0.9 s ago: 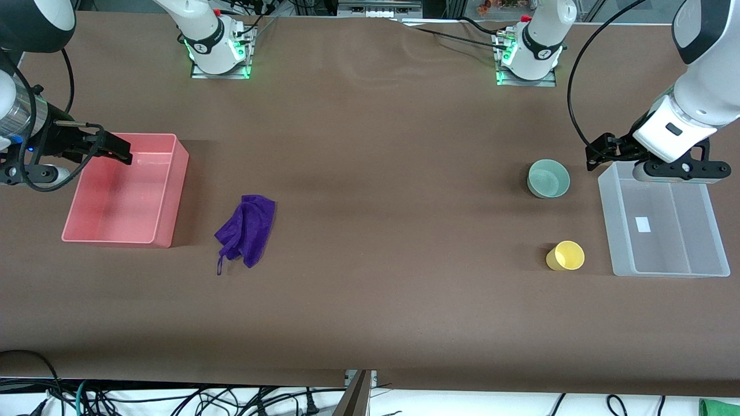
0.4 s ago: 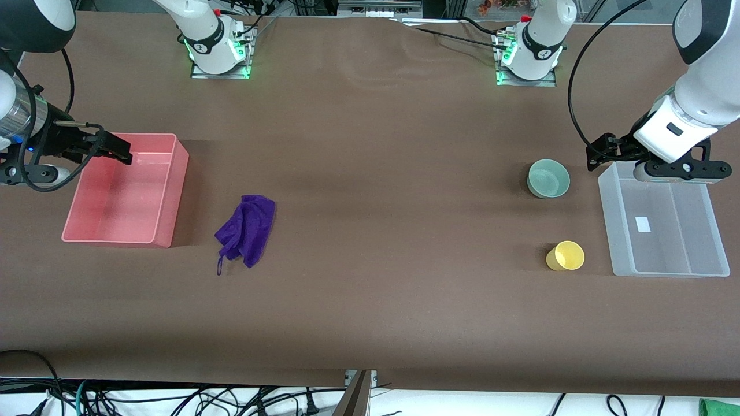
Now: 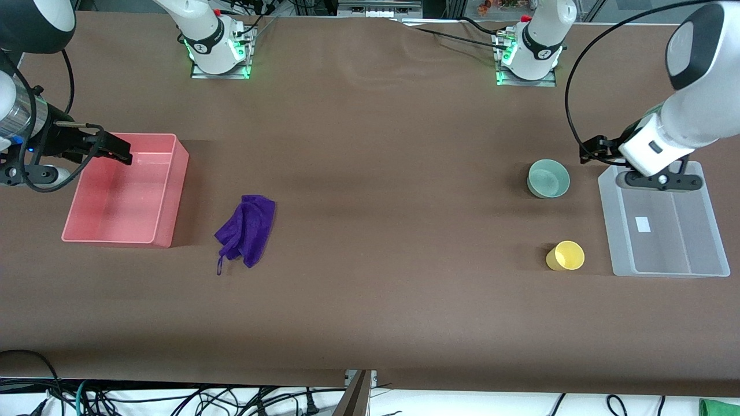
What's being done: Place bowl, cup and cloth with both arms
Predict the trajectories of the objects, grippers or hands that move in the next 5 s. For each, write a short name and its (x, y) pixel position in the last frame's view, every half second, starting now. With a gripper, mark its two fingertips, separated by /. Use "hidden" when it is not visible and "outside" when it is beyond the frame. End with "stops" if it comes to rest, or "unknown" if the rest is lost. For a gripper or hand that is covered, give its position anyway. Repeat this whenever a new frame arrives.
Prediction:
purple cloth: (246, 229) (246, 229) (246, 229) (246, 229) (236, 230) (164, 207) (115, 187) (133, 194) (145, 199) stops
green bowl: (548, 178) (548, 178) (548, 178) (546, 177) (540, 169) (539, 169) (560, 179) (628, 193) (651, 207) stops
robot's left gripper: (584, 159)/(625, 162) (576, 168)/(605, 187) (550, 198)/(571, 219) (550, 199)/(561, 211) (552, 182)/(570, 204) (548, 184)/(558, 197) (568, 196)/(569, 197) (658, 209)/(659, 210) (669, 221)/(671, 222) (657, 217)/(679, 234) (584, 235)/(615, 239)
robot's right gripper: (83, 159)/(128, 160) (100, 176)/(143, 177) (165, 221)/(200, 220) (219, 228)/(248, 229) (233, 232)/(242, 232) (151, 207)/(154, 207) (87, 184)/(90, 183) (89, 189)/(116, 185) (91, 178)/(132, 172) (60, 163)/(107, 158) (68, 164)/(114, 158)

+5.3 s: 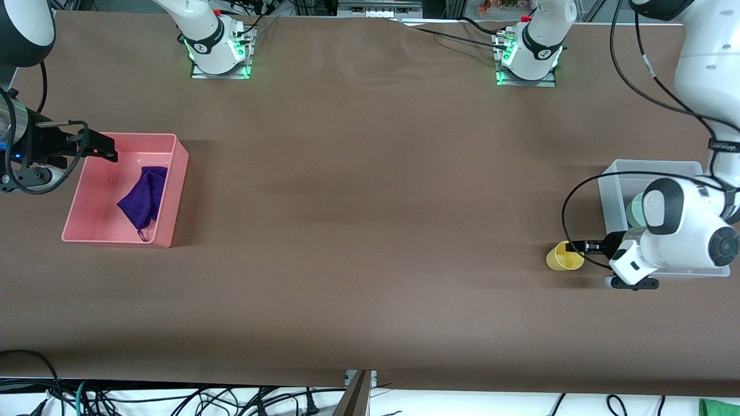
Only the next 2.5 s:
yellow cup: (565, 255) (572, 251) (608, 228) (658, 202) (650, 207) hidden
robot's left gripper: (568, 247)/(593, 247) (571, 253)/(576, 253) (612, 220)/(614, 220) (678, 206)/(679, 206) (663, 202)/(682, 210) (611, 208)/(647, 219)

